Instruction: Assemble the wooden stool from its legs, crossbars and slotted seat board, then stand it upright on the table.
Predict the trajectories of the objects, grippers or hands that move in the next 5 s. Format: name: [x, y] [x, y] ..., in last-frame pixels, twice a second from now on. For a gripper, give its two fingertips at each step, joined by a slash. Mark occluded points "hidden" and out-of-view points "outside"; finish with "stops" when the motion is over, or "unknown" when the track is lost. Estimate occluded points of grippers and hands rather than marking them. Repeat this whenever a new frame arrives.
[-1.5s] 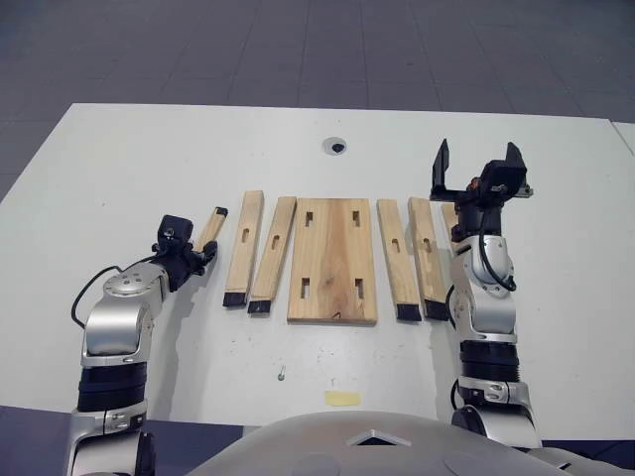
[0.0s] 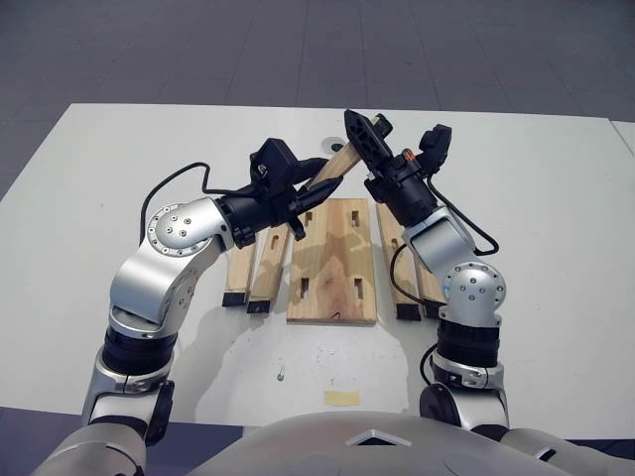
short wooden crossbar: [345, 158] [362, 166] [378, 174] [401, 195] [429, 223] [434, 224] [440, 225] [443, 226] [435, 225] [430, 222] [432, 218]
slotted wooden leg: [398, 260] [398, 260] [398, 260] [399, 259] [401, 259] [401, 259] [401, 259] [401, 259] [402, 259] [405, 258] [411, 254]
left gripper: [328, 160]/[343, 178] [320, 163]/[337, 183] [312, 165]/[331, 189] [289, 163]/[320, 192] [257, 157]/[307, 192] [258, 161]/[307, 196] [259, 164]/[308, 199] [260, 167]/[309, 202] [261, 165]/[310, 200] [262, 162]/[312, 198] [264, 158]/[314, 196]
right gripper: [346, 110]/[359, 127] [367, 126]/[378, 140] [388, 141]/[396, 153] [413, 166]/[421, 176] [442, 196]/[449, 205] [447, 197]/[454, 206] [452, 198]/[460, 207] [455, 199]/[463, 207] [444, 197]/[455, 202] [435, 194]/[448, 196] [435, 190]/[448, 191]

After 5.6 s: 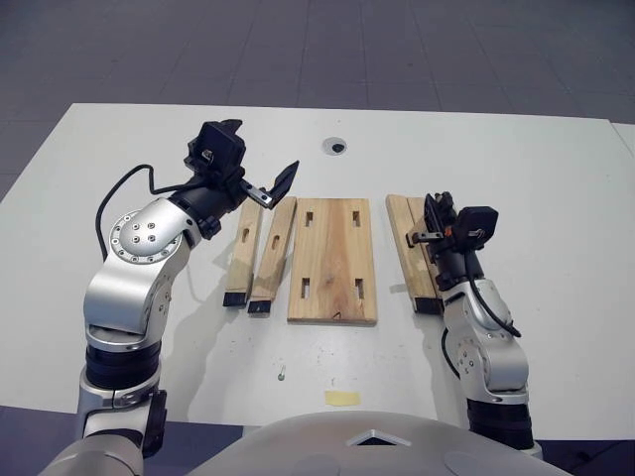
short wooden crossbar: [430, 219] [431, 218] [430, 213] [424, 212] [421, 212] [421, 212] [421, 213] [422, 214] [417, 216] [405, 218] [428, 213]
left gripper: [242, 121]/[299, 161] [244, 126]/[300, 165] [237, 133]/[295, 166] [238, 137]/[295, 167] [239, 136]/[297, 166] [238, 133]/[297, 163] [236, 135]/[295, 164] [234, 137]/[293, 166] [227, 139]/[287, 168] [225, 149]/[284, 176] [226, 155]/[286, 180]
right gripper: [428, 193]/[442, 193] [430, 192]/[443, 192] [429, 187]/[442, 187] [418, 178]/[441, 176] [407, 132]/[450, 125] [398, 62]/[464, 50] [398, 72]/[463, 62] [401, 100]/[459, 96] [420, 147]/[476, 142] [399, 232]/[448, 216] [384, 272]/[426, 252]

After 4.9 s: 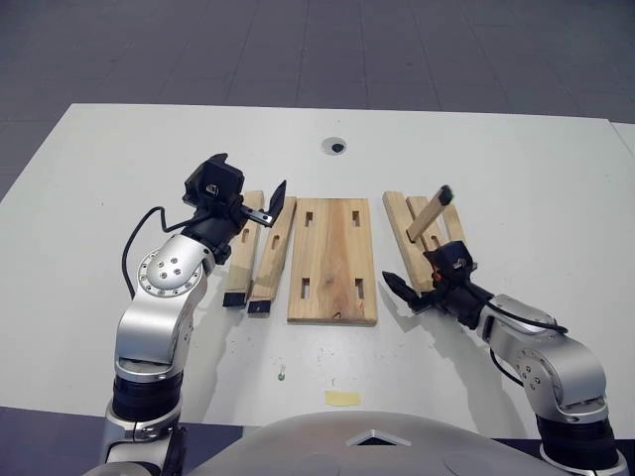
short wooden crossbar: [430, 213] [423, 214] [420, 214] [424, 211] [415, 192] [399, 160] [388, 147] [383, 150] [377, 153] [356, 143] [311, 115]
slotted wooden leg: [413, 248] [412, 249] [409, 246] [404, 239] [395, 214] [375, 178] [345, 162] [337, 162] [328, 162] [305, 152] [257, 127]
slotted wooden leg: [439, 255] [448, 250] stops
left gripper: [226, 154]/[286, 179] [227, 159]/[286, 183] [228, 161]/[286, 184] [229, 159]/[287, 183] [223, 138]/[283, 153] [230, 104]/[278, 98] [272, 87]/[287, 68] [270, 85]/[284, 66] [267, 83]/[282, 64] [243, 72]/[257, 52] [187, 49]/[197, 25]
right gripper: [382, 272]/[425, 252] [393, 272]/[432, 253] [393, 267]/[427, 248] [393, 259]/[422, 243] [391, 237]/[418, 223] [374, 203]/[399, 190] [348, 196]/[373, 178] [341, 200]/[366, 179] [333, 204]/[359, 180] [339, 218]/[366, 189] [364, 248]/[394, 210]

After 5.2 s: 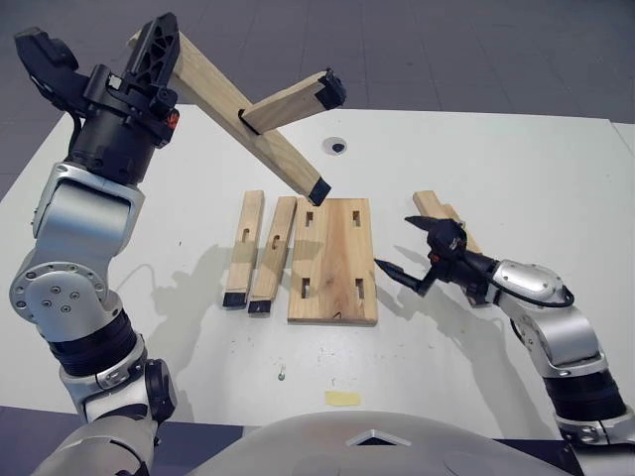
short wooden crossbar: [293, 103] [286, 146] [287, 179] [280, 193] [270, 202] [286, 226] [306, 234] [313, 231] stops
slotted wooden leg: [244, 248] [242, 248] [229, 246] [225, 245] [224, 245] [226, 245] [227, 246] [225, 245] [225, 245] [223, 243] [214, 241]
slotted wooden leg: [273, 255] [265, 252] [250, 249] [246, 248] stops
slotted wooden seat board: [332, 260] [317, 255] [302, 240] [299, 237] [298, 236] [302, 237] [317, 237] [323, 236] stops
slotted wooden leg: [238, 117] [232, 148] [238, 175] [229, 188] [216, 198] [228, 213] [250, 216] [256, 211] [254, 208] stops
left gripper: [165, 40]/[173, 14] [173, 77]/[183, 56] [190, 105]/[201, 94] [180, 123]/[196, 113] [163, 139]/[183, 128] [182, 166]/[211, 160] [229, 179]/[259, 179] [231, 192]/[267, 196] [200, 217]/[245, 224] [174, 238]/[226, 246] [169, 240]/[223, 249]
right gripper: [374, 260]/[405, 218] [346, 312]/[363, 264] [317, 291]/[340, 245] [322, 278]/[351, 235] [335, 269]/[369, 230] [341, 262]/[378, 226] [338, 257]/[375, 221] [335, 256]/[372, 220] [334, 259]/[370, 223] stops

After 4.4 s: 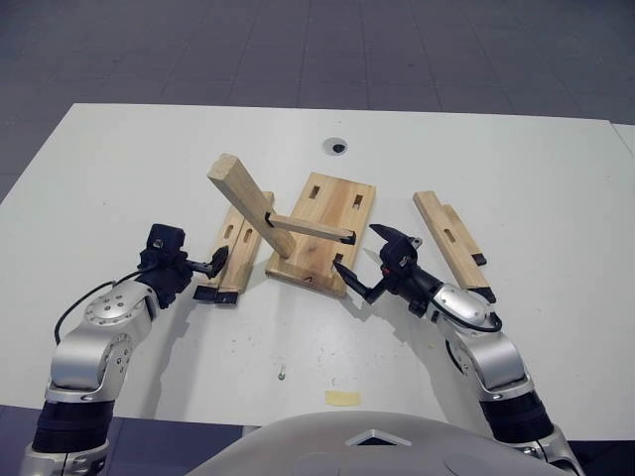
short wooden crossbar: [312, 229] [312, 229] [312, 229] [312, 229] [312, 229] [312, 229] [319, 230] [341, 233] [345, 233] stops
slotted wooden leg: [224, 244] [216, 242] [208, 239] [205, 239] [210, 180] [218, 107] [267, 59] [324, 77] [334, 80] [346, 80] [425, 85]
slotted wooden seat board: [322, 234] [322, 234] [322, 234] [322, 234] [322, 234] [322, 234] [324, 234] [333, 233] stops
slotted wooden leg: [253, 206] [253, 206] [253, 206] [253, 206] [253, 206] [253, 206] [259, 210] [278, 223] stops
left gripper: [175, 238]/[227, 246] [170, 240]/[224, 248] [166, 242]/[220, 250] [182, 250]/[217, 260] [187, 197]/[218, 212] [188, 128]/[221, 149] [228, 81]/[260, 111] [268, 103]/[296, 135] [275, 106]/[301, 139] [273, 102]/[301, 140] [254, 97]/[288, 154]
right gripper: [333, 261]/[369, 225] [334, 261]/[370, 226] [334, 262]/[371, 227] [334, 262]/[371, 227] [353, 182]/[378, 174] [375, 82]/[386, 107] [356, 10]/[361, 60] [348, 0]/[354, 45] [359, 0]/[367, 37] [377, 4]/[384, 42] [465, 25]/[466, 56]

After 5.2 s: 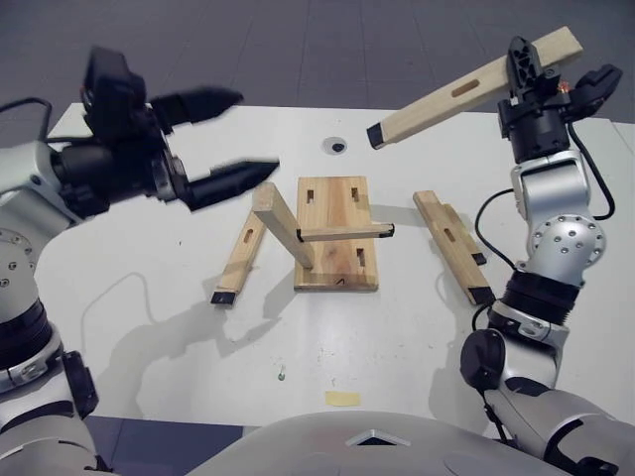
short wooden crossbar: [346, 233] [349, 237] [359, 228] [373, 210] [383, 195] [379, 188] [376, 191] [373, 196] [367, 189] [364, 188] [355, 194]
slotted wooden leg: [474, 88] [474, 105] [465, 124] [448, 145] [434, 159] [429, 144] [422, 151] [416, 164] [406, 154] [404, 159] [398, 166]
slotted wooden seat board: [335, 233] [335, 234] [338, 230] [343, 222] [347, 216] [345, 215] [342, 216] [339, 217] [335, 211] [332, 208] [325, 210]
slotted wooden leg: [283, 225] [287, 231] [301, 228] [322, 217] [339, 208] [337, 208] [335, 209] [333, 210] [329, 208] [326, 202] [312, 204]
left gripper: [243, 96]/[280, 163] [283, 172]/[298, 219] [311, 194]/[321, 230] [331, 179]/[347, 209] [347, 167]/[368, 192] [345, 167]/[366, 192] [343, 168]/[364, 192] [340, 170]/[361, 192] [335, 170]/[355, 192] [335, 162]/[355, 186] [325, 150]/[350, 182]
right gripper: [517, 38]/[515, 63] [511, 54]/[510, 77] [488, 78]/[494, 94] [453, 106]/[470, 113] [424, 126]/[450, 126] [415, 110]/[444, 109] [410, 119]/[437, 116] [406, 133]/[430, 128] [391, 127]/[416, 120] [393, 133]/[415, 127] [386, 140]/[411, 134]

